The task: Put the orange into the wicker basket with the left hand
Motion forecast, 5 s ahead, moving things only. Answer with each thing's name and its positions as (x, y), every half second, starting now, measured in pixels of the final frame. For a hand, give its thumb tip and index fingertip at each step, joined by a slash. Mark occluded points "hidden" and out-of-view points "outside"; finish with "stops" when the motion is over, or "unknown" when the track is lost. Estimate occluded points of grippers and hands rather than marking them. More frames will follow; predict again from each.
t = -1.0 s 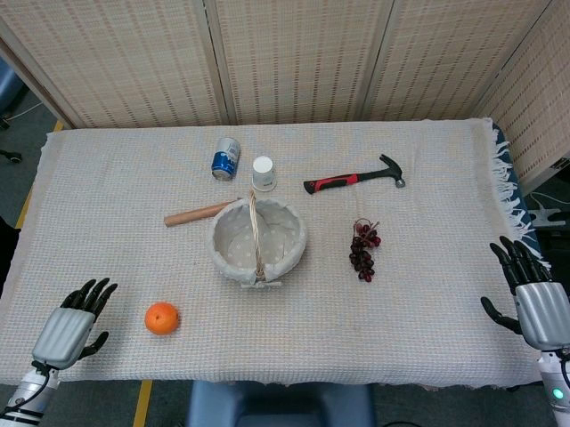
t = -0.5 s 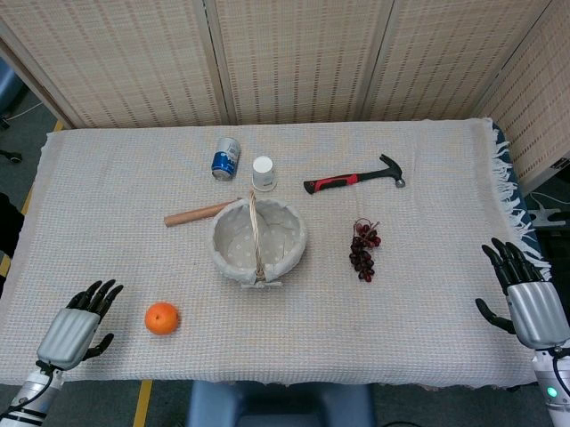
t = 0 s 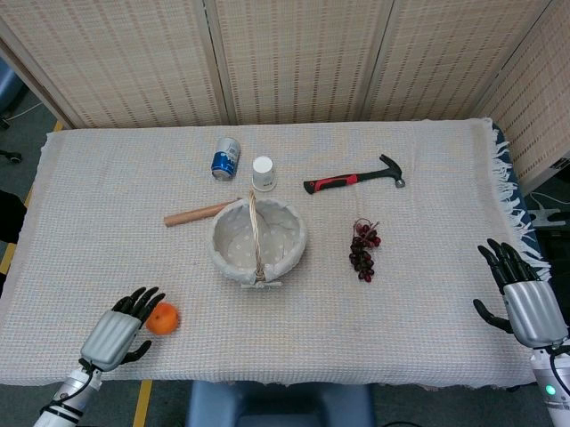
orange: (162, 318) (162, 312) (158, 302) (153, 254) (184, 234) (194, 223) (209, 221) (233, 230) (250, 240) (246, 254) (246, 255)
left robot hand: (150, 341)/(165, 294) (164, 328)/(177, 286) (167, 315)/(175, 283) (164, 267)/(170, 239) (194, 248)/(201, 220) (202, 237)/(210, 207) (218, 235)/(225, 206) (242, 244)/(246, 211) (258, 254)/(258, 212) (242, 247)/(242, 204) (188, 241)/(202, 206)
right robot hand: (475, 301)/(478, 246) (475, 301)/(479, 246) (474, 302)/(477, 248) (473, 303)/(475, 249) (472, 304)/(474, 250) (469, 306)/(468, 253) (468, 307)/(465, 254) (469, 307)/(468, 253) stops

